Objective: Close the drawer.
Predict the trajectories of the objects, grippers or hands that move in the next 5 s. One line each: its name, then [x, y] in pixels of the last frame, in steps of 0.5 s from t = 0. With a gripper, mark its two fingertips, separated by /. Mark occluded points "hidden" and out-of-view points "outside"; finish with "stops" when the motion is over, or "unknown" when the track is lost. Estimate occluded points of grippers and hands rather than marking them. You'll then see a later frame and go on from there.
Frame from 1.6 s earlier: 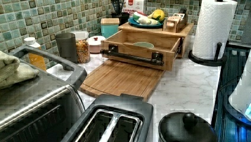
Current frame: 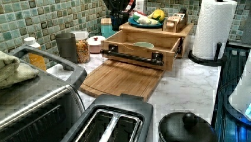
wooden drawer with black handle: [141, 50] [141, 50] [141, 50] [141, 50] [141, 50] [141, 50] [142, 49] [145, 46] [150, 42] [153, 39] [154, 38]
light green bowl: [143, 48] [143, 48] [143, 48] [143, 48] [143, 48] [143, 48] [144, 47] [147, 44] [149, 42] hidden hidden
black robot gripper: [115, 31]/[117, 31] [109, 40]/[111, 39] [116, 54]/[119, 53] [120, 67]/[122, 66] [120, 74]/[122, 73] [121, 71]/[123, 70] [122, 65]/[124, 64] [128, 59]/[130, 58] [134, 54]/[136, 53] [138, 50]/[139, 50] [139, 49]/[141, 48]

